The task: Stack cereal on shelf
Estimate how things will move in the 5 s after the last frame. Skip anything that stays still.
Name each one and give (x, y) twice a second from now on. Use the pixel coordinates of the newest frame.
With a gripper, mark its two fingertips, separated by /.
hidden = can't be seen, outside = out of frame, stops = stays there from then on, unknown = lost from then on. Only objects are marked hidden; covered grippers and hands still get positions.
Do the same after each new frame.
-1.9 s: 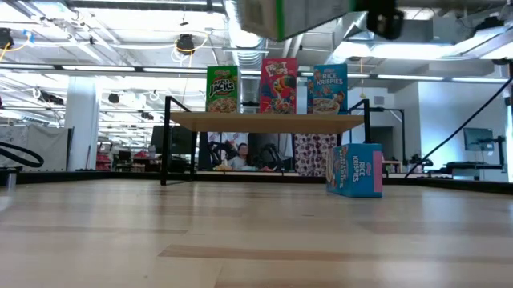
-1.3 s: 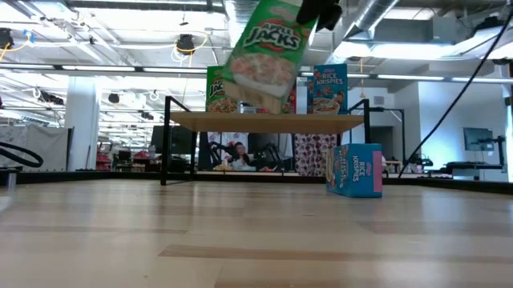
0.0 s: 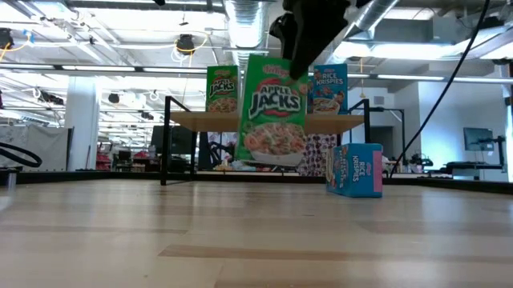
green Apple Jacks cereal box: (273, 110) (270, 114) (274, 130) (294, 150) stops
robot's left gripper: (164, 3)/outside (164, 3)/outside (165, 3)/outside (165, 4)/outside (172, 0)/outside (184, 18)/(190, 3) (205, 32)/(213, 15) (231, 60)/(241, 47) (246, 80)/(260, 68) (253, 81)/(265, 64) (263, 74)/(281, 54)
robot's right gripper: (289, 85)/(279, 88) (285, 89)/(275, 91) (283, 99)/(274, 102) (287, 103)/(276, 106) (293, 62)/(285, 71) (318, 7)/(311, 24) (359, 18)/(354, 33) (382, 34)/(381, 47) (388, 31)/(387, 44) (391, 25)/(388, 38) (391, 25)/(388, 38)

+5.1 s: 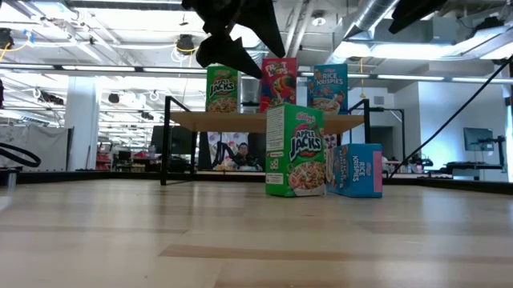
green Apple Jacks cereal box: (296, 150) (296, 150) (296, 150) (296, 150) (298, 151) (298, 151) (299, 150) (264, 100) (221, 34) (215, 36) (216, 50)
robot's left gripper: (262, 74)/(281, 55) (273, 91)/(294, 74) (274, 110)/(296, 98) (273, 111)/(295, 99) (278, 132)/(300, 122) (279, 128)/(300, 121) (284, 127)/(298, 122) (257, 93)/(264, 84) (212, 10)/(211, 0) (204, 15)/(202, 13) (207, 41)/(204, 39)
robot's right gripper: (391, 25)/(388, 38) (387, 20)/(385, 35) (386, 19)/(384, 34) (386, 19)/(384, 34) (386, 19)/(384, 35) (386, 19)/(384, 35) (386, 19)/(384, 35) (386, 19)/(384, 34) (383, 31)/(381, 43) (368, 25)/(370, 39) outside/(349, 9)

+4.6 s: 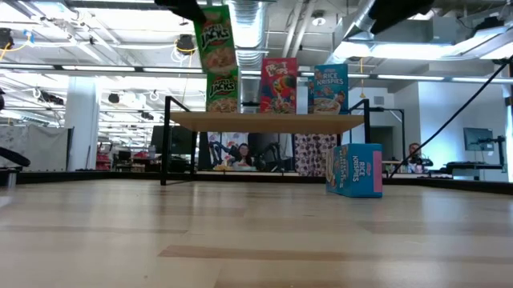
green Apple Jacks cereal box: (215, 39) (216, 52) (217, 65) (218, 78) (220, 86) stops
robot's left gripper: (206, 24)/(204, 22) (207, 41)/(205, 39) (211, 62)/(208, 59) (212, 63)/(209, 59) (214, 71)/(212, 68) (216, 70)/(216, 66) (215, 71)/(213, 67) (213, 74)/(212, 70) (210, 76)/(210, 74) (205, 75)/(206, 72) (191, 67)/(192, 62)
robot's right gripper: (365, 24)/(367, 39) outside outside outside stops

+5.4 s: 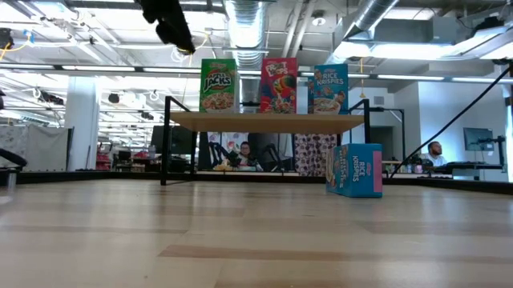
robot's left gripper: (193, 53)/(189, 40) (196, 13)/outside outside outside outside outside outside outside stops
robot's right gripper: outside outside outside outside/(393, 31) (434, 33)/(439, 56) (449, 58)/(454, 84) (433, 54)/(436, 83) (415, 75)/(426, 100) (374, 119)/(403, 136) (349, 124)/(379, 138) (351, 126)/(379, 140)

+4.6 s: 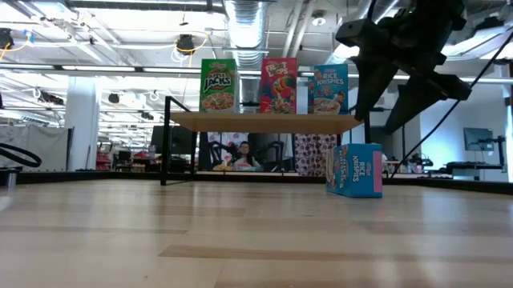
robot's right gripper: (351, 126)/(381, 140) (350, 126)/(379, 140) (344, 126)/(375, 140) (347, 151)/(381, 162) (343, 155)/(376, 164) (339, 154)/(372, 163) (351, 155)/(385, 163) (344, 150)/(378, 159) (348, 153)/(381, 161) (343, 151)/(376, 161) (341, 152)/(375, 161)

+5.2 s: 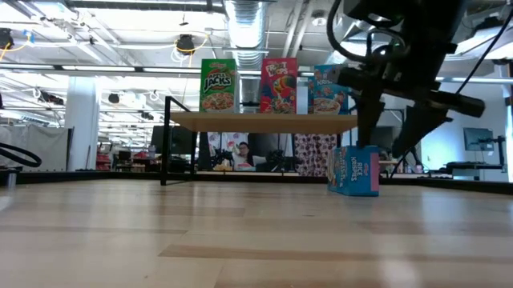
blue Rice Krispies cereal box: (354, 170) (354, 170) (353, 170) (353, 169) (353, 158) (352, 122) (364, 89) (392, 60) (416, 42) (431, 41) (461, 40)
robot's right gripper: (352, 154)/(386, 162) (343, 153)/(377, 162) (340, 154)/(372, 162) (343, 155)/(368, 161) (344, 142)/(368, 147) (351, 102)/(371, 107) (367, 56)/(380, 64) (407, 23)/(414, 40) outside/(434, 16) outside/(440, 14) outside

